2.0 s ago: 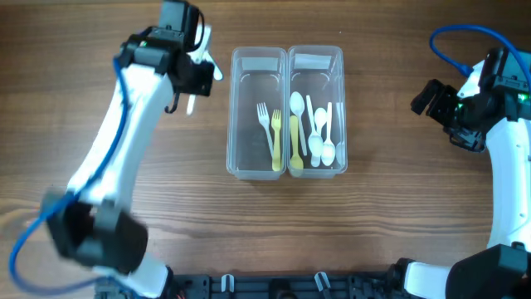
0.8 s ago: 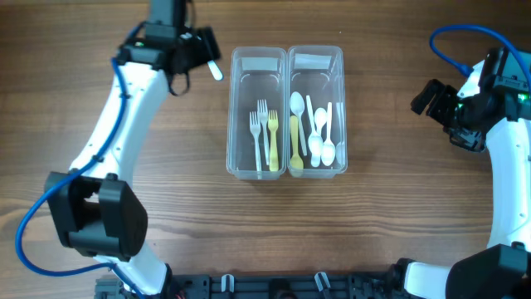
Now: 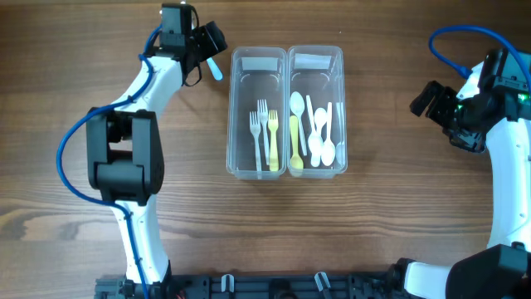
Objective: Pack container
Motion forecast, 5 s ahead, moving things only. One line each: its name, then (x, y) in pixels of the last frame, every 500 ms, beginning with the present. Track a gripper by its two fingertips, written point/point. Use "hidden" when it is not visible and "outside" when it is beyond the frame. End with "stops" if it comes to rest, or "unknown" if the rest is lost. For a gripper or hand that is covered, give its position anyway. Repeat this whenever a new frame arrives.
light blue plastic fork: (207, 56) (207, 56) (211, 55) (213, 54) (213, 55) (205, 62) (183, 77) (187, 66) stops
robot's left gripper: (198, 48)/(223, 35) (208, 53)/(235, 39) (213, 55)/(239, 44) (219, 40)/(245, 31) (219, 45)/(245, 36) (211, 68)/(232, 57) (181, 88)/(210, 78) (160, 46)/(201, 47) (171, 68)/(203, 73) (175, 82)/(200, 86) (179, 94)/(193, 95)

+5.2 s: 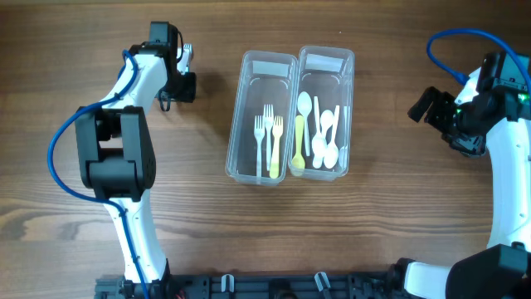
light blue plastic fork: (184, 71) (188, 72) (195, 75) (194, 81) (194, 81) (194, 82) (194, 83) (184, 92) (179, 94) stops
robot's left gripper: (177, 97)/(191, 97) (178, 86)/(196, 88) (188, 90)/(188, 90) (190, 108)/(193, 109) (197, 64)/(208, 57) (200, 64)/(213, 57) (202, 75)/(217, 67) (191, 107)/(202, 101) (185, 118)/(200, 115) (174, 72)/(198, 75) (166, 67)/(191, 70)

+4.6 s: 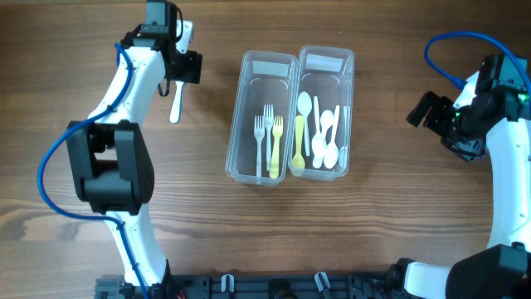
light blue plastic fork: (178, 94) (178, 94) (178, 94) (182, 84) (186, 73) hidden (192, 65) (192, 65) (192, 65) (192, 74) (192, 95)
robot's left gripper: (173, 69)/(198, 72) (167, 72)/(192, 74) (173, 80)/(192, 82) (178, 85)/(186, 85) (172, 71)/(181, 72) (225, 77)/(242, 83) (165, 25)/(188, 27) (180, 53)/(200, 57) (186, 63)/(203, 67) (193, 69)/(197, 70) (194, 87)/(195, 88)

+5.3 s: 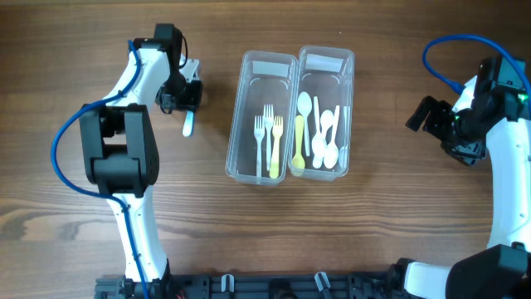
white plastic fork: (259, 148) (259, 148) (258, 148) (254, 146) (250, 145) (245, 145) (234, 145) stops
light blue plastic fork: (192, 105) (233, 101) (266, 100) (268, 116) (270, 132) (269, 145) (257, 143) stops
clear plastic container with forks: (262, 118) (262, 118) (262, 118) (262, 118) (262, 118) (259, 118) (246, 117) stops
clear plastic container with spoons: (322, 113) (322, 113) (322, 113) (322, 113) (322, 113) (319, 113) (305, 112) stops
robot's left gripper: (192, 111)/(193, 111) (216, 85)/(218, 85) (273, 107)/(275, 108) (229, 102)/(270, 109) (161, 117)/(207, 112) (137, 126)/(182, 115) stops
robot's right gripper: (408, 124)/(445, 148) (408, 124)/(445, 148) (408, 124)/(445, 148) (408, 110)/(441, 132) (392, 116)/(392, 116) (340, 114)/(341, 115) (331, 115)/(332, 115) (394, 53)/(394, 53) (430, 111)/(498, 103) (419, 125)/(482, 117) (387, 128)/(444, 114)

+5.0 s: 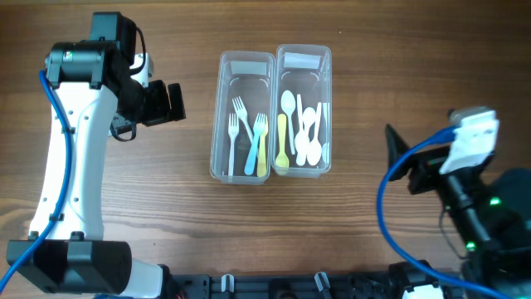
robot's left gripper: (137, 126)/(182, 115) (136, 126)/(182, 115) (136, 126)/(182, 115) (136, 126)/(182, 115) (136, 126)/(182, 115) (136, 126)/(182, 115) (124, 79)/(172, 69) (86, 123)/(140, 111) (126, 160)/(171, 154) (142, 174)/(183, 171) (145, 172)/(186, 170)
robot's right gripper: (387, 128)/(444, 114) (375, 159)/(424, 148) (367, 170)/(413, 160) (362, 173)/(405, 164) stops

